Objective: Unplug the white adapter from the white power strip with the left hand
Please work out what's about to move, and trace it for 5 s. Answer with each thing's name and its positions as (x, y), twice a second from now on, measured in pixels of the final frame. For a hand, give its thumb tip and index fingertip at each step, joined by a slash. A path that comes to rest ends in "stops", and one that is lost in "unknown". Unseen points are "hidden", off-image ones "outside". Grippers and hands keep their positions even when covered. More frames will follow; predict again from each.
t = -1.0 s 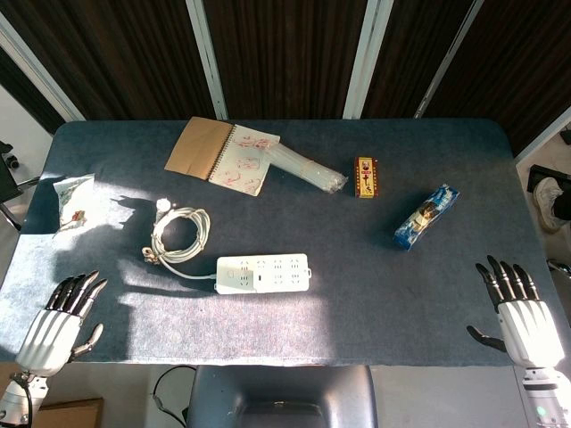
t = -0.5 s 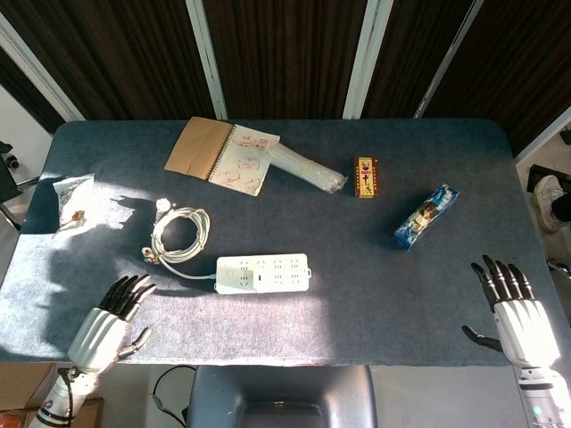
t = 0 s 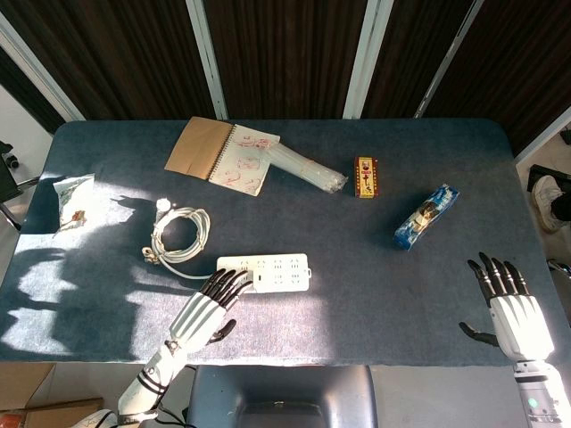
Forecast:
white adapter: (261, 280) (261, 280) (261, 280) (261, 280) (264, 281) (269, 286) (271, 287) (268, 287) (265, 284) (249, 278) (161, 284)
left robot hand: (235, 320)/(252, 282) (263, 304)/(281, 267) (264, 297)/(278, 259) (267, 294)/(278, 263) (269, 292)/(278, 268) (274, 296)/(282, 274) (275, 298)/(284, 276) (274, 297)/(281, 275) (271, 294)/(278, 272) (258, 287)/(262, 261) (173, 295)/(173, 267)
right robot hand: (459, 323)/(468, 260) (464, 321)/(474, 259) (465, 322)/(476, 259) (464, 324)/(474, 260) (441, 325)/(440, 269) (380, 311)/(354, 282) (337, 309)/(310, 287) (322, 311)/(296, 289) (322, 310)/(297, 289) (327, 307)/(302, 283) (368, 294)/(348, 257)

